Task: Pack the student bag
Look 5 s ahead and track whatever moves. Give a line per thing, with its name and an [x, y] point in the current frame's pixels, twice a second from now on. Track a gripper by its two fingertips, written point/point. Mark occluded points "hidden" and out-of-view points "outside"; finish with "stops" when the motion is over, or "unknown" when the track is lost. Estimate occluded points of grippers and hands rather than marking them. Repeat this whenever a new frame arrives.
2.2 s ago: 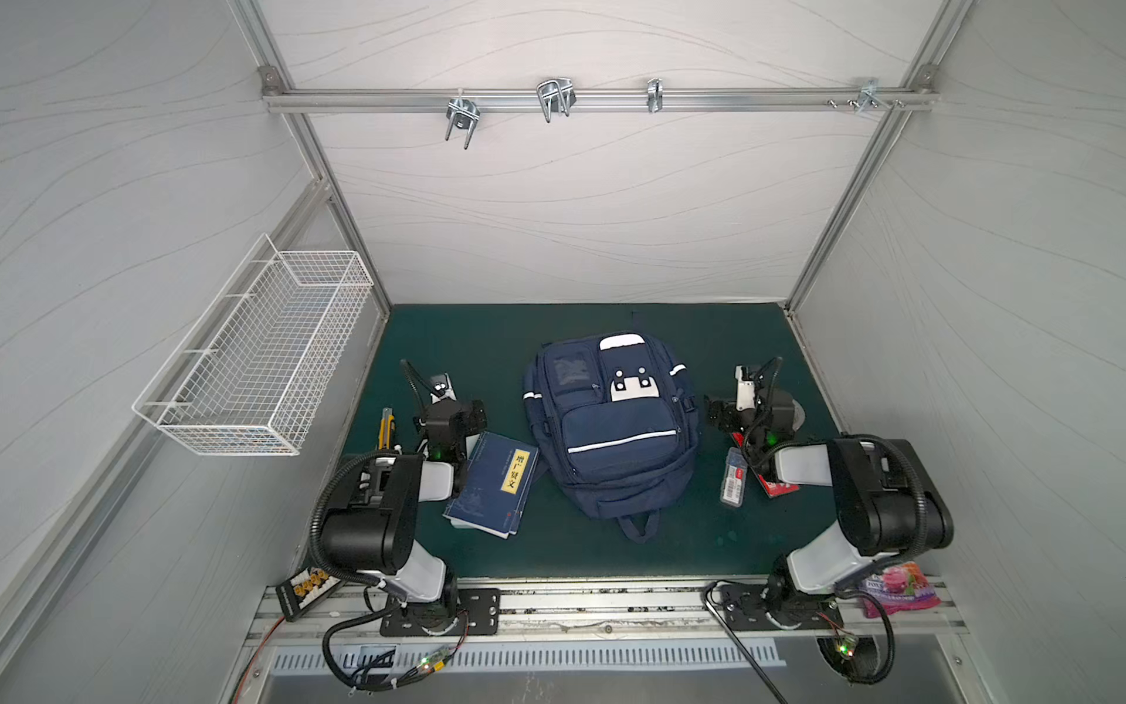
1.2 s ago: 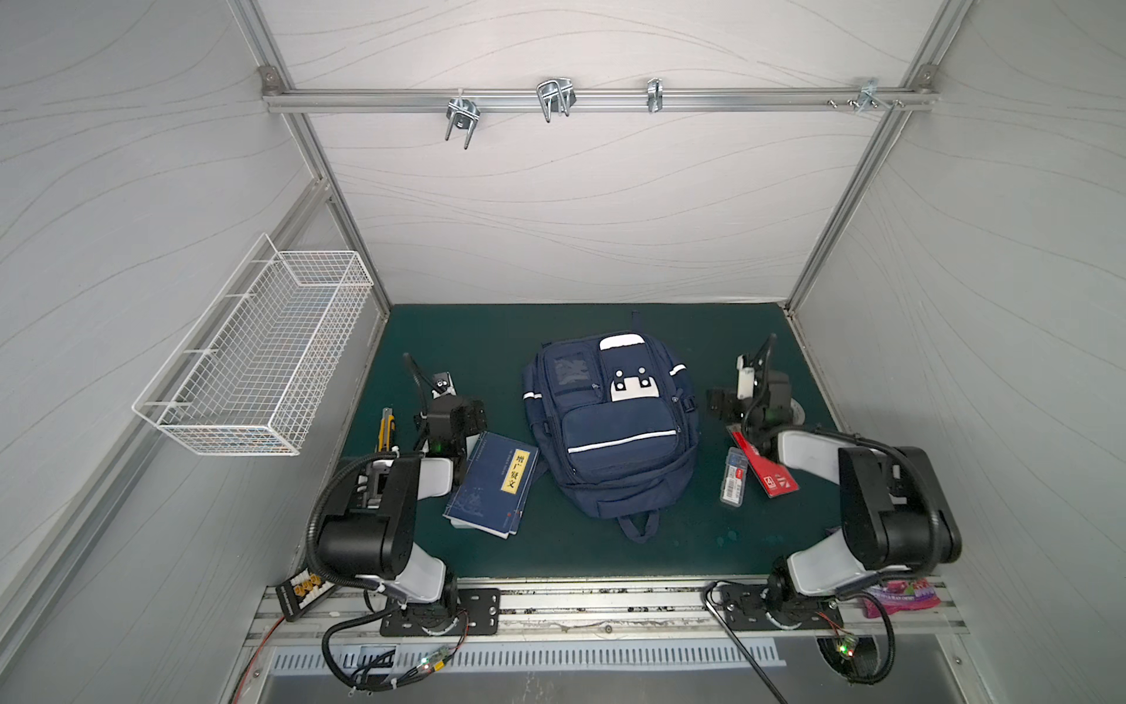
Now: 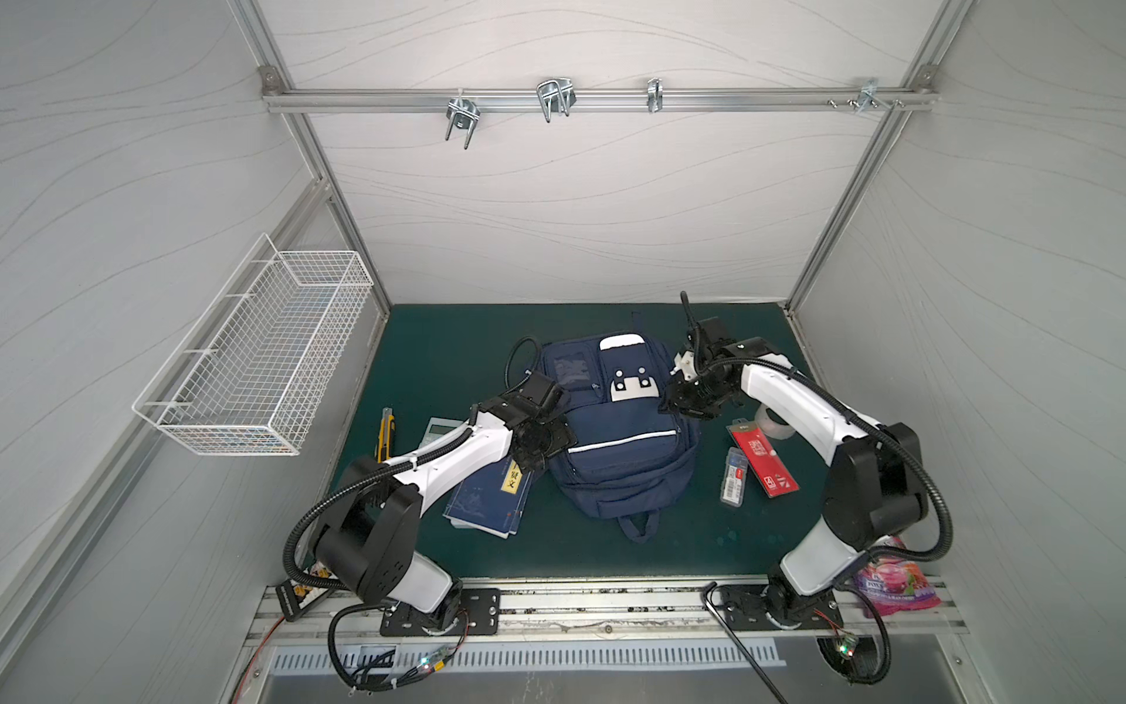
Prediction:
navy backpack: [611, 424] [623, 413] [616, 396] [609, 385] [611, 372] [611, 363] [608, 360] [605, 358] [603, 356] [598, 355] [594, 354]
left gripper: [561, 435]/[551, 458] [575, 422]/[566, 438] [597, 408]/[587, 423] [614, 407]/[604, 420] [601, 390]/[593, 400] [590, 374]/[583, 381] [584, 365]/[577, 372] [581, 362]/[574, 369] [578, 360]/[571, 367] [574, 357]/[567, 364] [571, 354]/[564, 361]
right gripper: [670, 389]/[677, 412] [668, 410]/[674, 424] [654, 396]/[662, 409] [672, 384]/[684, 404] [672, 403]/[684, 419] [669, 406]/[678, 418] [663, 390]/[668, 402] [659, 385]/[663, 396] [654, 380]/[658, 389] [646, 381]/[650, 389] [636, 385]/[640, 392]

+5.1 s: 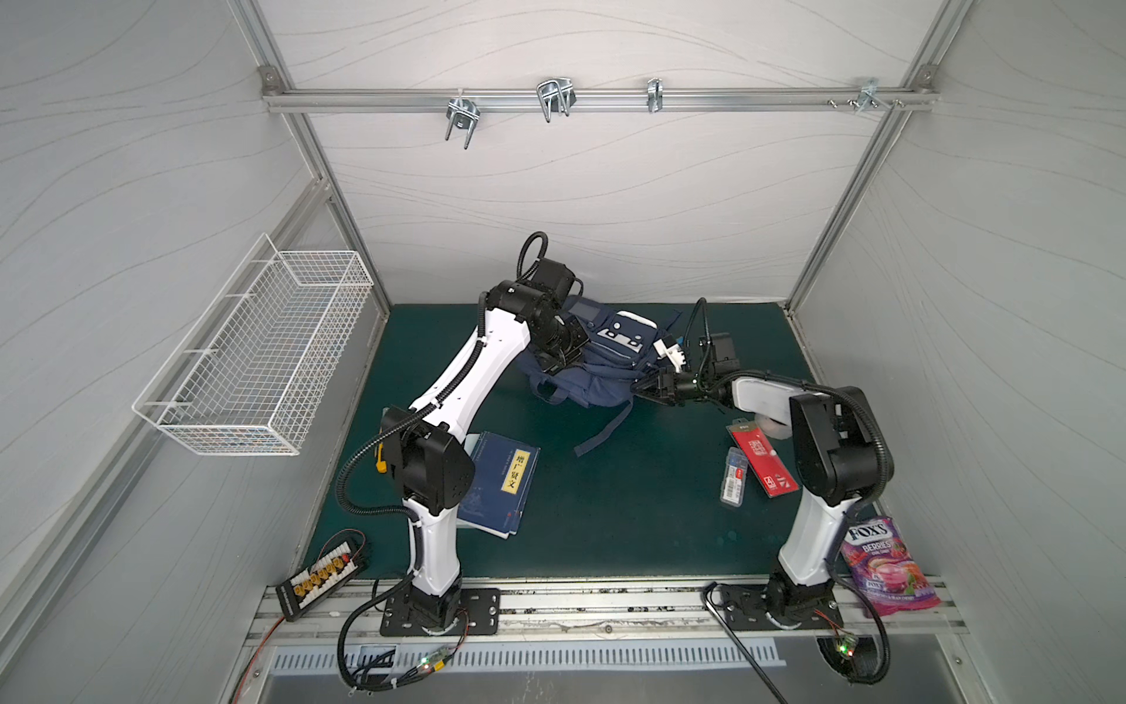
navy backpack: [593, 354] [602, 361] [612, 368] [616, 375] [616, 380] [624, 392] [636, 397] stops
left gripper: [570, 354]/[563, 361] [577, 372]/[570, 380] [585, 390]/[578, 399] [572, 395]/[566, 404] [545, 391]/[541, 400] [539, 393]/[535, 403] [547, 401]/[541, 418] [562, 402]/[557, 414] [571, 402]/[568, 409] [574, 407]/[570, 414] [576, 412]/[573, 419]
right gripper: [635, 385]/[639, 392] [626, 404]/[631, 411] [618, 422]/[623, 429] [614, 434]/[619, 440] [614, 441]/[619, 446] [583, 432]/[589, 437] [596, 429]/[601, 435] [619, 440]/[624, 446] [618, 446]/[623, 451] stops

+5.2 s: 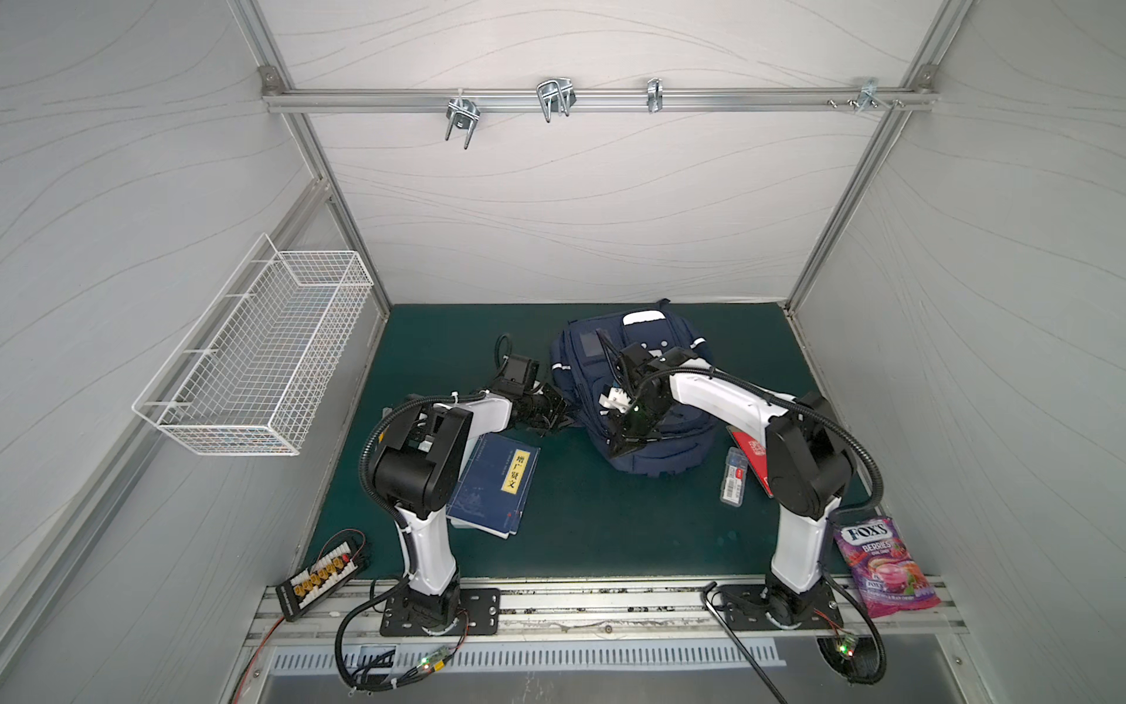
blue book with yellow label: [494, 482] [494, 482] [494, 482] [493, 482] [491, 482] [491, 482] [489, 484] [494, 486] [506, 455] [582, 373] [607, 348]
left gripper: [577, 414]/[574, 421] [573, 413]/[569, 420] [572, 415]/[568, 422] [543, 414]/[531, 440] [484, 431]/[463, 470] [477, 438]/[457, 477] [477, 445]/[457, 482] [468, 456]/[457, 479] [472, 435]/[469, 445] [558, 345]/[554, 354] [582, 319]/[579, 327]
right gripper: [612, 449]/[617, 454] [590, 445]/[596, 450] [577, 440]/[584, 445] [573, 428]/[587, 443] [526, 454]/[538, 473] [515, 466]/[528, 486] [503, 470]/[515, 486] [496, 468]/[509, 480] [523, 436]/[536, 452] [595, 384]/[607, 394] [617, 364]/[626, 375]

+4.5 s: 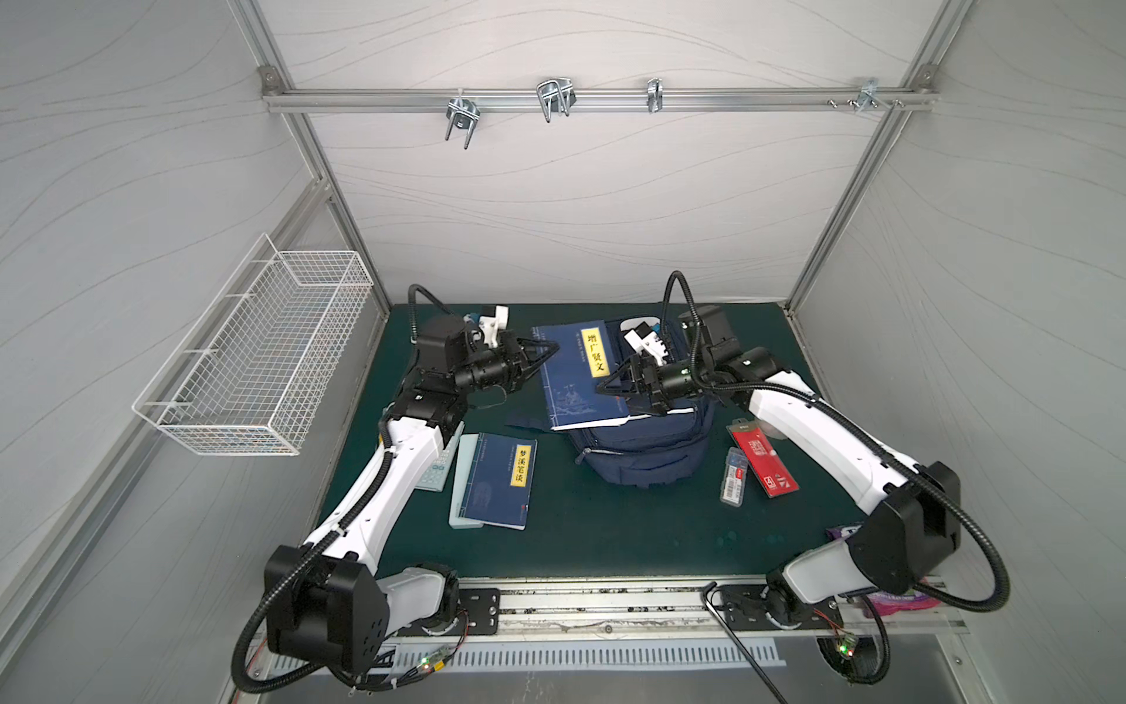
blue book with yellow label: [582, 373] [607, 348] [607, 348] [621, 359] [679, 373] [722, 432] [729, 445] stops
left gripper: [558, 345]/[554, 354] [582, 319]/[579, 327] [586, 319]/[582, 326] [591, 326]/[586, 337] [610, 343]/[598, 371] [669, 414]/[649, 446] [668, 419]/[655, 442] [665, 410]/[655, 435] [656, 391]/[646, 415] [653, 396]/[642, 419] [647, 406]/[637, 425]
right gripper: [595, 384]/[607, 394] [617, 364]/[626, 375] [632, 345]/[637, 354] [637, 351]/[642, 358] [690, 367]/[695, 374] [735, 425]/[739, 432] [743, 438]/[747, 445] stops

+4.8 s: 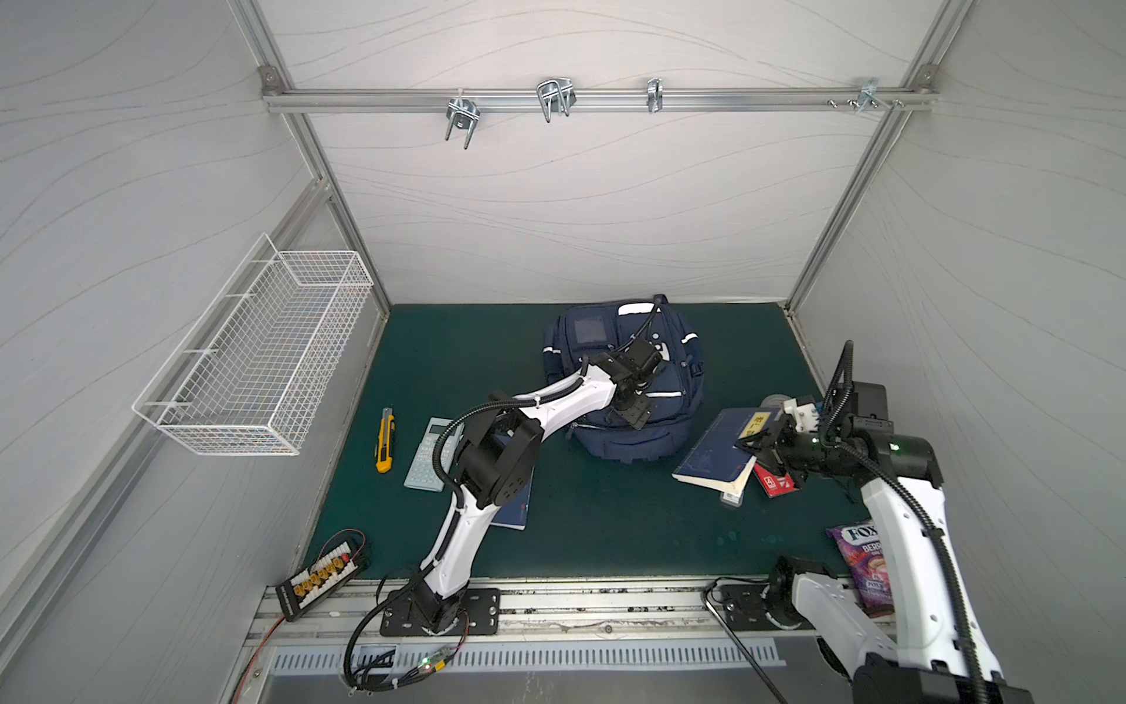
navy backpack: [625, 380] [625, 380] [621, 386] [623, 396] [627, 406] [619, 413] [608, 418] [595, 416] stops
blue book with yellow label: [723, 449] [725, 451] [698, 430] [671, 419] [655, 422] hidden hidden hidden hidden hidden hidden
left gripper: [651, 401]/[639, 424] [642, 414]/[635, 426] [643, 382]/[636, 393] [644, 366]/[638, 376] [644, 373]/[639, 383] [643, 380]/[637, 391] [607, 402]/[595, 423] [512, 431]/[491, 464] [491, 445]/[468, 479] [487, 451]/[472, 473] [480, 454]/[475, 465]
right gripper: [737, 440]/[741, 447] [739, 442]/[742, 449] [711, 424]/[715, 431] [685, 412]/[689, 419] [668, 410]/[672, 419] [679, 398]/[686, 414] [658, 404]/[670, 426] [544, 463]/[551, 486] [522, 468]/[529, 488] [517, 471]/[524, 487] [515, 459]/[526, 477]

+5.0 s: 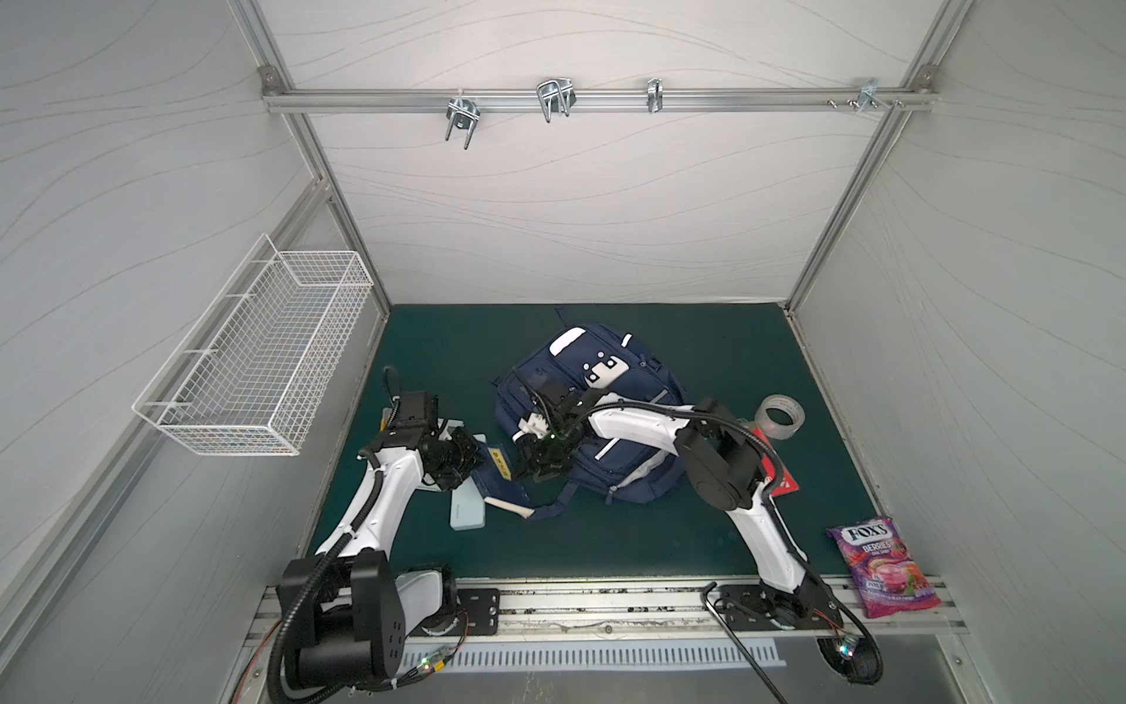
navy backpack: [593, 415] [593, 415] [593, 415] [593, 415] [593, 415] [593, 415] [593, 415] [596, 417] [602, 426] [592, 435] [589, 439]
blue book with yellow label: [501, 477] [544, 385] [602, 378] [637, 374] [671, 397] [720, 443] [736, 462] [700, 443] [656, 431] hidden hidden
left gripper: [480, 454]/[475, 465] [535, 364]/[531, 373] [600, 354]/[595, 361] [636, 348]/[631, 356] [654, 371]/[646, 382] [676, 413]/[662, 431] [677, 438]/[665, 453] [656, 419]/[647, 431] [642, 413]/[633, 425] [633, 422]/[626, 433] [600, 433]/[592, 452]
right gripper: [515, 459]/[526, 477] [600, 370]/[616, 389] [629, 370]/[641, 384] [650, 368]/[658, 377] [687, 390]/[692, 397] [738, 434]/[742, 442] [752, 455]/[756, 463] [714, 436]/[717, 444] [664, 423]/[668, 431] [649, 434]/[653, 442] [670, 449]/[679, 464]

